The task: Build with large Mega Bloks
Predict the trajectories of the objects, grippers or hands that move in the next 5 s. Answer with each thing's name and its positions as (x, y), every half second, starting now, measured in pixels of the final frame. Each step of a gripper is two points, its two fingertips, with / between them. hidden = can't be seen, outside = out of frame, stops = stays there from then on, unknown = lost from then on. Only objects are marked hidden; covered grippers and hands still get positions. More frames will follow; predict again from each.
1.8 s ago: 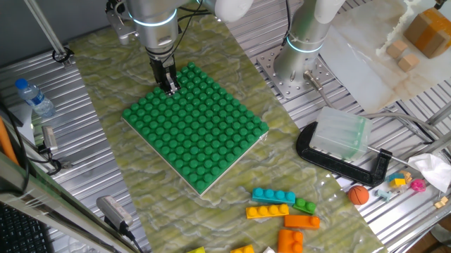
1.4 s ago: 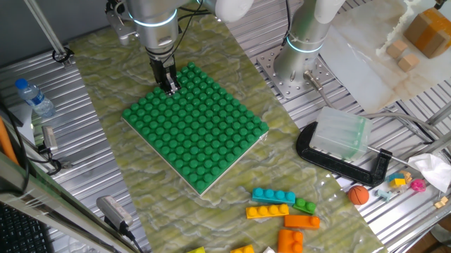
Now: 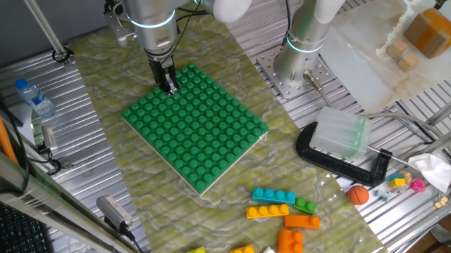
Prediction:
gripper: (168, 95)/(168, 95) (168, 96)/(168, 96) (169, 108)/(169, 108) (180, 124)/(180, 124) (182, 131)/(182, 131) (182, 134)/(182, 134) (182, 135)/(182, 135) (182, 135)/(182, 135) (191, 147)/(191, 147) (202, 159)/(199, 154) (202, 160)/(199, 154)

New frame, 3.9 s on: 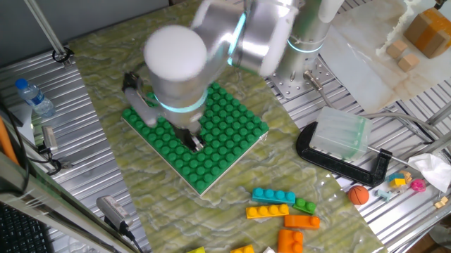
gripper: (188, 144)/(188, 144) (201, 156)/(200, 154) (202, 160)/(199, 155) (201, 158)/(200, 156) (200, 157)/(200, 157) (201, 157)/(201, 157) (204, 160)/(199, 155) (212, 179)/(203, 169) (215, 206)/(207, 194) (219, 230)/(211, 218) (218, 234)/(211, 221)

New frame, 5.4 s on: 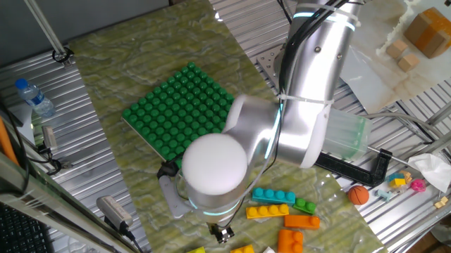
gripper: (218, 232)/(212, 219) (218, 233)/(211, 220) (226, 245)/(217, 230) outside/(228, 240) outside/(231, 242) outside/(233, 243) outside/(236, 242) outside/(235, 246) stops

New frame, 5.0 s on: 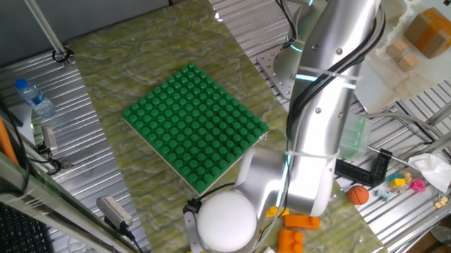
small yellow brick: hidden hidden (234, 245) (224, 226) (215, 207) (211, 199) (211, 199) (211, 199) (210, 199) (210, 198) (206, 186)
gripper: outside/(237, 248) outside/(235, 245) (235, 248)/(231, 238) (220, 223)/(214, 215) (213, 203)/(207, 196) (212, 204)/(206, 196) (213, 203)/(207, 195) (213, 202)/(206, 195) (213, 203)/(206, 197) (214, 201)/(206, 195) (214, 190)/(207, 184)

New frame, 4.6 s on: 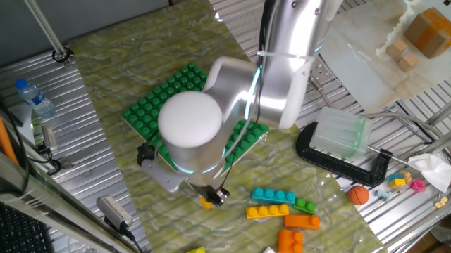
small yellow brick: (210, 198) (206, 183) (201, 168) (197, 158) (192, 153) (188, 149) (188, 151) stops
gripper: (213, 200)/(205, 194) (213, 189)/(206, 183) (205, 168)/(198, 162) (197, 151)/(190, 145) (190, 148)/(184, 142) (190, 150)/(184, 144) (189, 153)/(183, 147) (190, 154)/(184, 148) stops

